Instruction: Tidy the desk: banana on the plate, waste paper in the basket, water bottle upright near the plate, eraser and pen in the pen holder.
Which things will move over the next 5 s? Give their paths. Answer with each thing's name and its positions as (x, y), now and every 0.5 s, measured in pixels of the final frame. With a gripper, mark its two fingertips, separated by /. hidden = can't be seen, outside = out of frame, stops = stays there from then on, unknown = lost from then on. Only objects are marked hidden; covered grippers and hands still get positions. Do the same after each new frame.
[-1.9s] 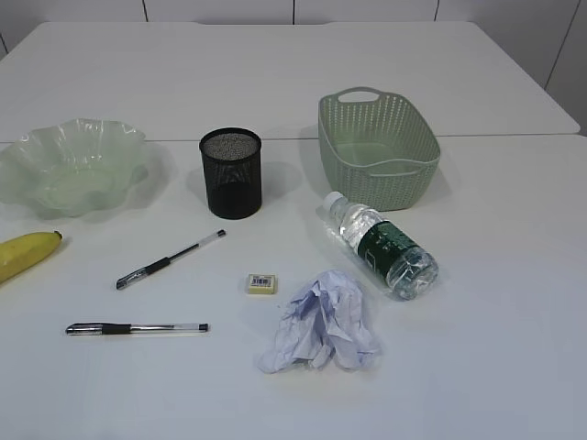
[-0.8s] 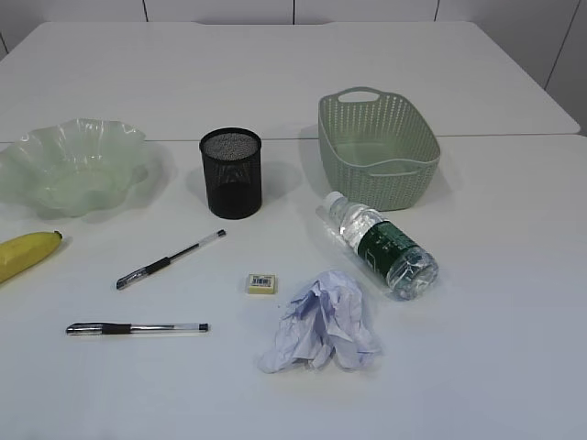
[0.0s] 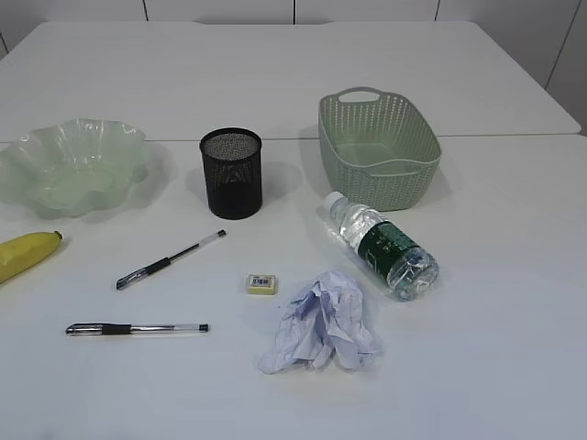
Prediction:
robot's left gripper: outside outside outside outside outside outside outside outside/(10, 295) outside/(11, 295) outside/(8, 296) outside

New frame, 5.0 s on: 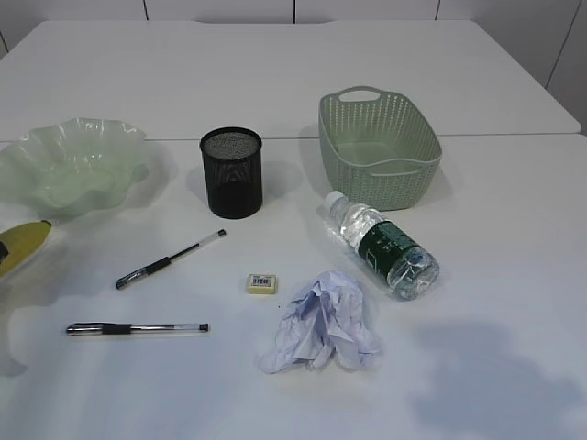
yellow banana: (15, 249) (6, 131) (13, 112) (34, 141) (51, 161) (59, 169) stops
robot's left gripper: outside outside (5, 125)/(25, 126) (40, 147)/(58, 148) (47, 156)/(71, 156) (42, 152)/(77, 152) (21, 99)/(53, 97) outside/(13, 64) outside outside outside
robot's right gripper: outside outside outside outside outside outside outside outside outside outside (492, 187)/(533, 183)

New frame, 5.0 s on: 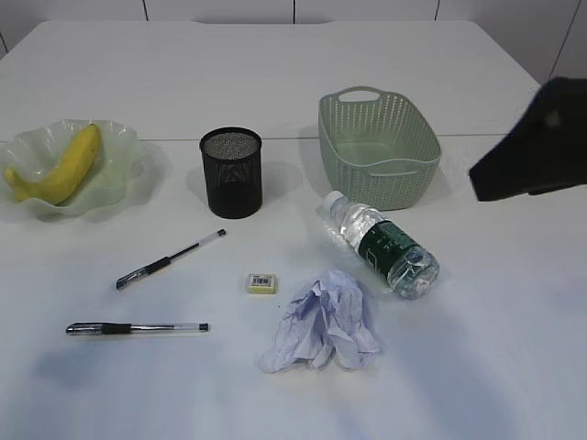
crumpled white paper: (322, 325) (322, 325) (322, 325) (322, 325) (304, 322) (292, 317) (288, 312) (307, 257) (338, 170) (370, 83) (378, 73)
robot's right gripper: (480, 187)/(520, 183) (350, 275)/(385, 253) (320, 283)/(353, 262) (308, 305)/(350, 275) (309, 344)/(348, 314) (312, 344)/(342, 322) (323, 336)/(329, 332) (332, 326)/(332, 325) (349, 251)/(349, 251) (390, 117)/(390, 117) (386, 104)/(386, 104)

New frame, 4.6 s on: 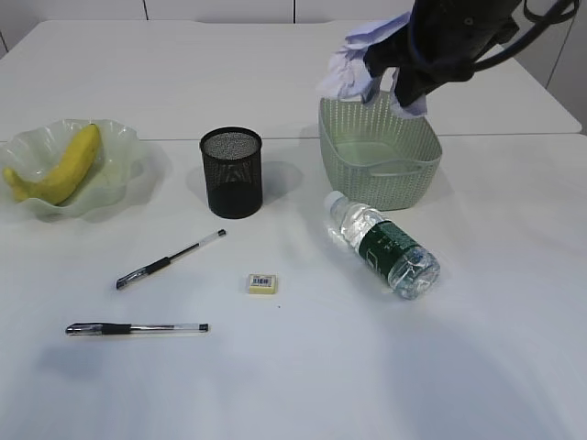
crumpled white paper: (376, 65) (378, 75) (381, 84) (382, 109) (383, 133) (383, 153) (383, 153) (383, 153) (383, 153) hidden hidden
robot's right gripper: (402, 100)/(402, 100) (381, 106)/(381, 106) (401, 111)/(401, 111) (391, 117)/(407, 116) (382, 122)/(408, 120) (392, 100)/(420, 100) (402, 87)/(432, 89) (460, 150)/(495, 149) (390, 203)/(416, 183) (362, 221)/(396, 195) (369, 252)/(401, 227)

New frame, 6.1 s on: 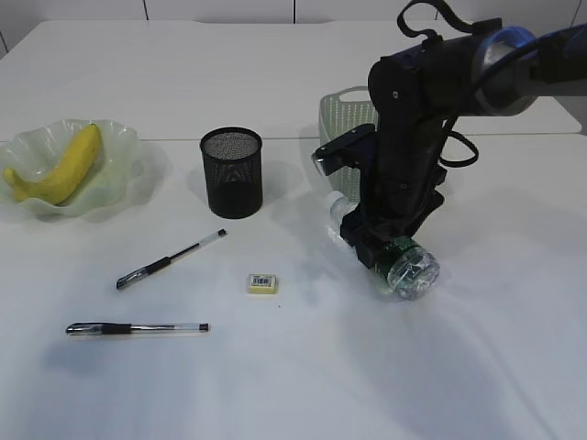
water bottle with green label: (383, 246) (379, 248) (377, 251) (376, 245) (375, 239) (373, 225) (366, 177) (360, 129) (313, 102) (244, 87) (181, 69)
robot's left gripper: outside outside outside outside outside outside outside outside outside/(8, 84) (2, 30)/outside outside
robot's right gripper: (367, 262)/(401, 235) (370, 269)/(405, 243) (368, 285)/(403, 259) (371, 286)/(398, 267) (374, 284)/(398, 268) (372, 259)/(397, 244) (372, 204)/(401, 191) (375, 189)/(406, 178) (307, 179)/(337, 166) (210, 148)/(246, 137) (150, 87)/(192, 84)

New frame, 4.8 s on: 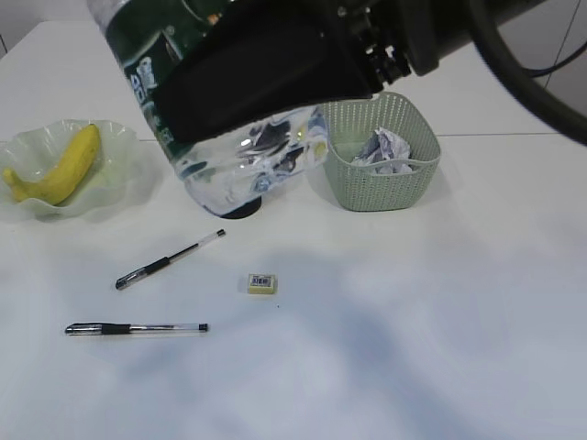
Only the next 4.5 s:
water bottle with green label: (202, 78) (151, 56) (88, 110) (25, 167) (18, 126) (16, 113) (16, 117) (16, 126) (16, 138) (18, 122)
robot's right gripper: (168, 106)/(209, 102) (99, 61)/(149, 61) (28, 141)/(84, 121) outside outside outside outside outside outside (1, 134)/(65, 92)

